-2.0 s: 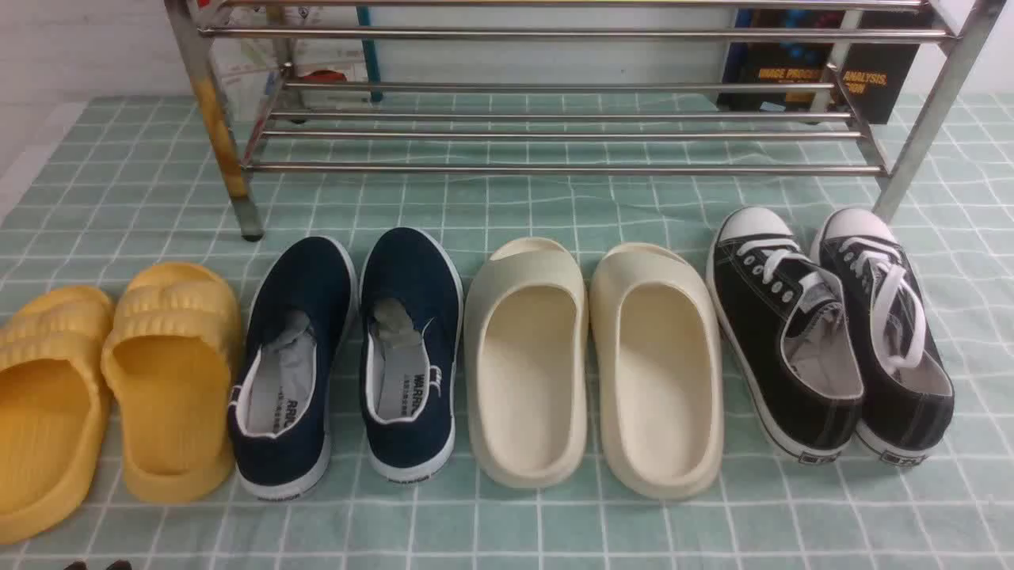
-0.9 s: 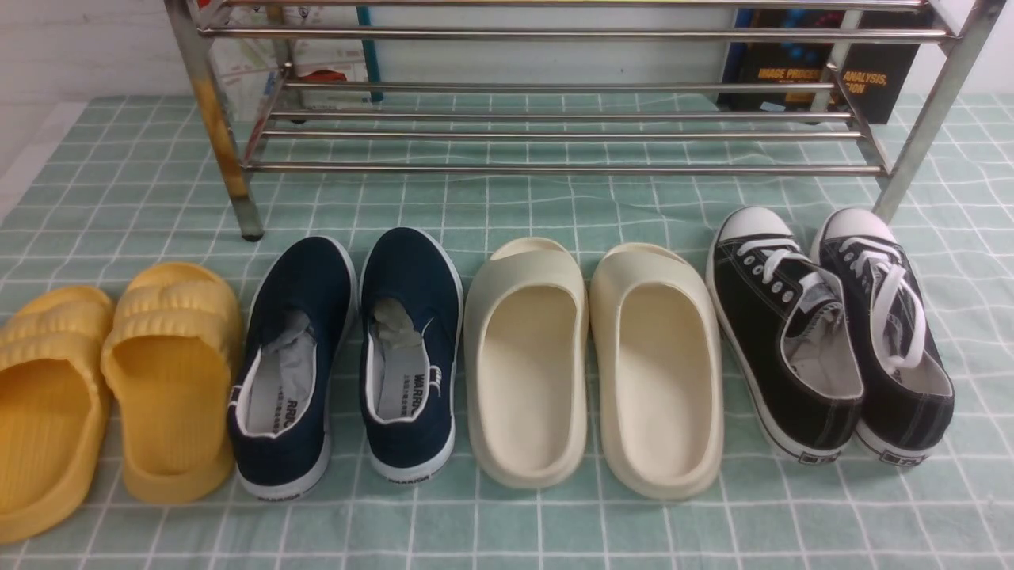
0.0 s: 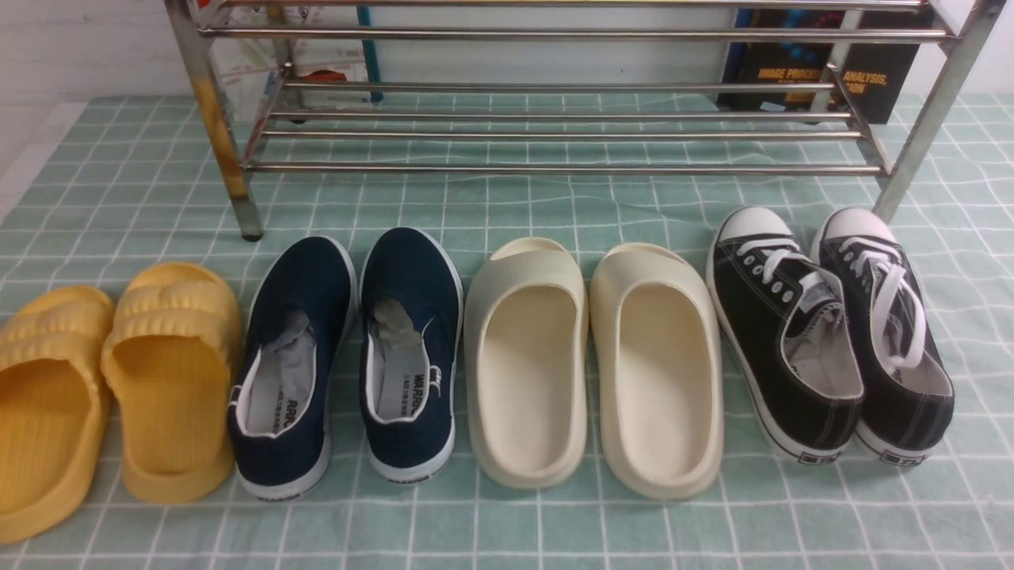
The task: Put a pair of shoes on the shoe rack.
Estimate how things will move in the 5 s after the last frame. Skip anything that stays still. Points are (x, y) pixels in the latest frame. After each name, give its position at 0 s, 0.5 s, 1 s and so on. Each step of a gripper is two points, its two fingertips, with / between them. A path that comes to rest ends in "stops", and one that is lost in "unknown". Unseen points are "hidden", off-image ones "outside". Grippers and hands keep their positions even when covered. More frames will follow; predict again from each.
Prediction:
navy slip-on shoe: (293, 366) (293, 366) (293, 366) (293, 366) (294, 298) (327, 205) (370, 149) (355, 109) (347, 100) (345, 106) (345, 109)
robot's left gripper: outside (146, 304)/(146, 304) (281, 362)/(281, 362) (241, 377)/(293, 372) (244, 352)/(247, 352) (297, 213)/(300, 213) (337, 138)/(340, 138) (327, 115)/(329, 114) (326, 95)/(329, 94) (306, 98)/(350, 87) (334, 114)/(334, 114)

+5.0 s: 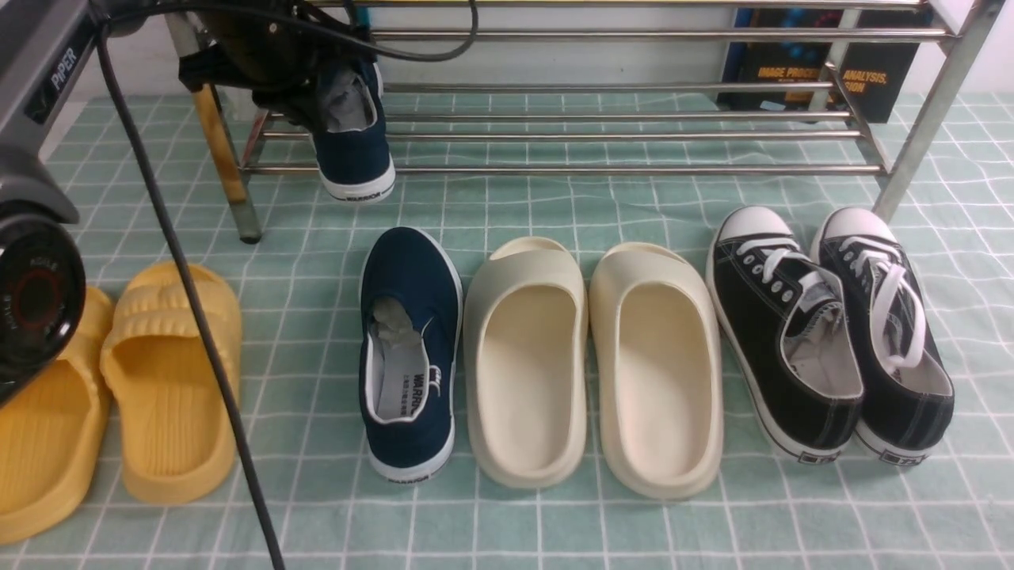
navy slip-on shoe: (410, 353) (410, 353) (410, 353) (410, 353) (410, 353) (410, 353) (410, 353) (410, 353) (410, 353) (412, 307) (426, 208)
robot's left gripper: (334, 114)/(334, 114) (431, 179)/(431, 179) (391, 177)/(391, 177) (400, 148)/(400, 148) (343, 265)/(343, 265) (428, 165)/(428, 165) (381, 167)/(381, 167) (318, 276)/(318, 276) (334, 352)/(382, 338) (375, 377)/(382, 375) (409, 199)/(410, 199)

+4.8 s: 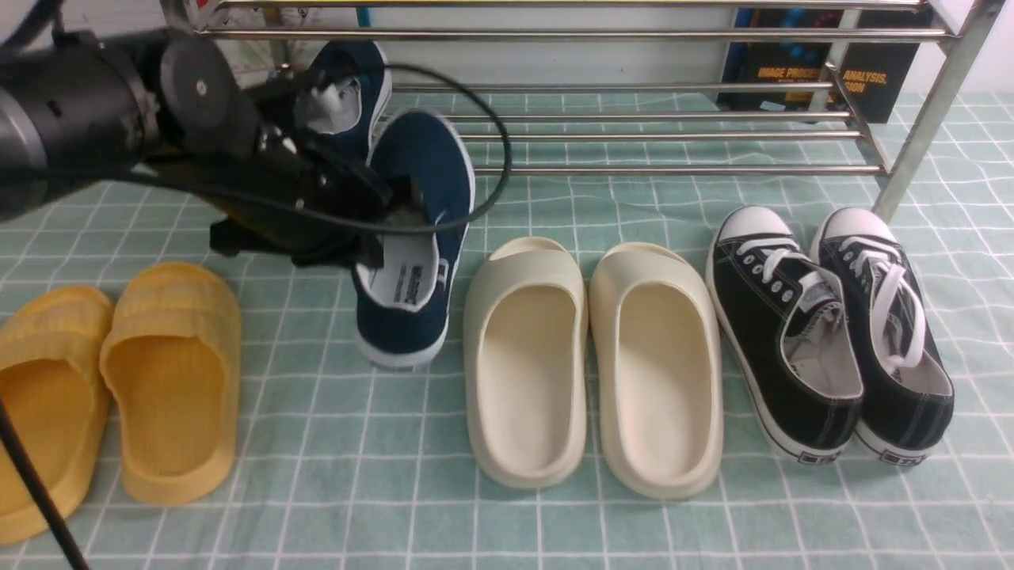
navy slip-on shoe: (414, 239) (444, 163) (434, 127) (425, 109) stops
robot's left gripper: (381, 269)/(382, 268) (432, 173)/(433, 172) (411, 138)/(412, 137) (408, 114)/(413, 112) (382, 102)/(422, 90) (374, 115)/(396, 110) (387, 167)/(387, 167) (404, 173)/(405, 173) (392, 123)/(392, 123) (477, 188)/(477, 188) (454, 99)/(454, 99)

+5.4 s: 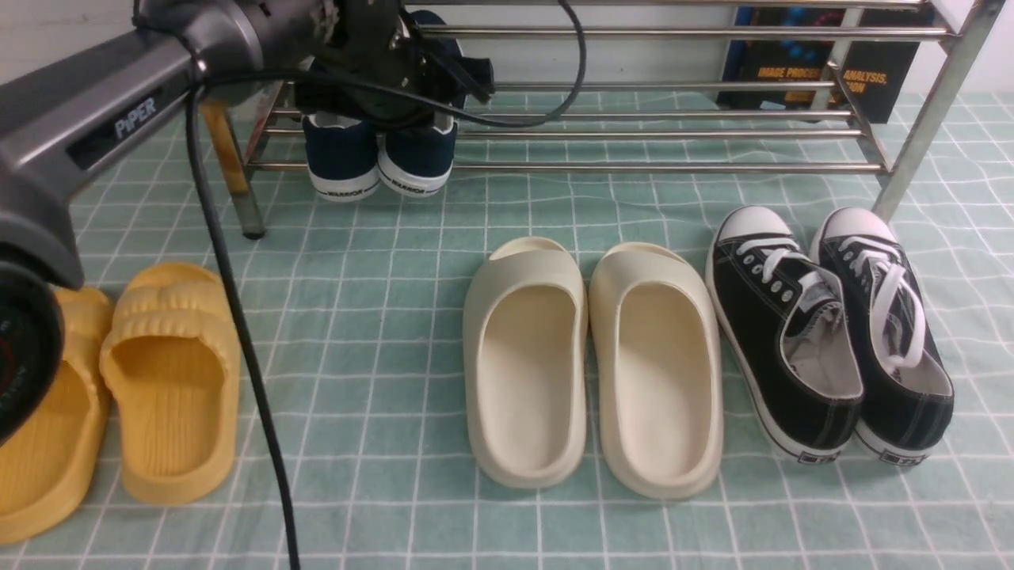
robot's left gripper: (437, 119)/(437, 119) (422, 156)/(422, 156) (407, 207)/(407, 207) (357, 175)/(357, 175) (358, 137)/(358, 137) (379, 97)/(390, 93) (400, 122)/(434, 113) (405, 125)/(411, 123) (371, 57)/(418, 40) (348, 116)/(348, 116) (213, 153)/(213, 153)

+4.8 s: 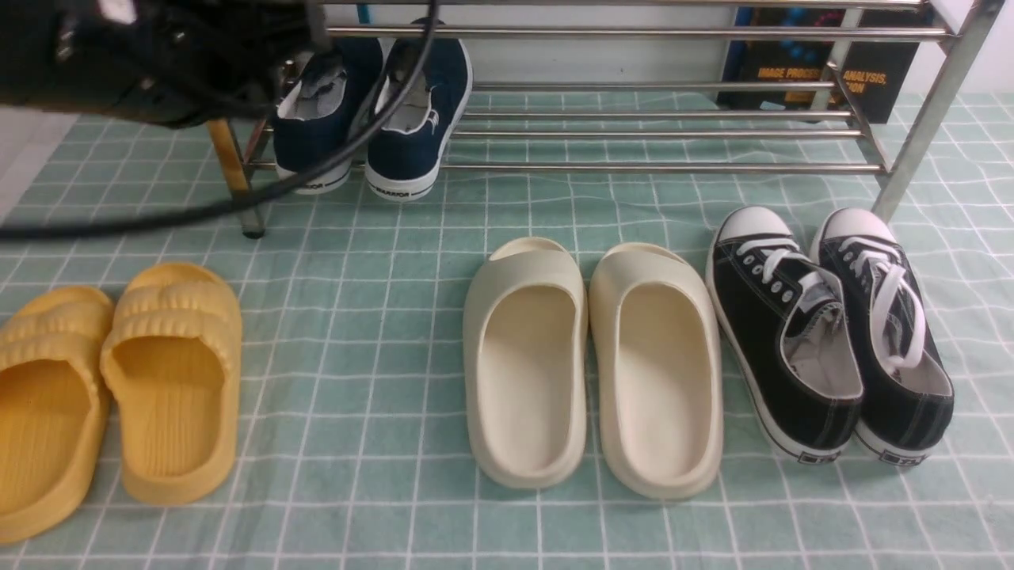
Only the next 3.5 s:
robot's left gripper: (287, 76)/(287, 76) (168, 353)/(168, 353) (141, 377)/(141, 377) (94, 543)/(94, 543) outside stops

